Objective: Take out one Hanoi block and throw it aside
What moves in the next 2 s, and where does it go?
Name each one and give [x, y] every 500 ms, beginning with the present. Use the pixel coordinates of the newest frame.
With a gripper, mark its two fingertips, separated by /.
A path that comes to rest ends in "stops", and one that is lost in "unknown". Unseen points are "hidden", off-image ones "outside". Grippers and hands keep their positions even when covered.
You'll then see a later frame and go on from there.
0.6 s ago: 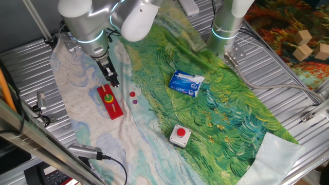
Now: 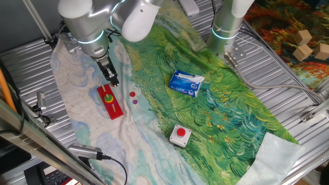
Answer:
gripper: [116, 87]/[108, 74] [116, 85]/[110, 77] [114, 83]/[112, 80] stops

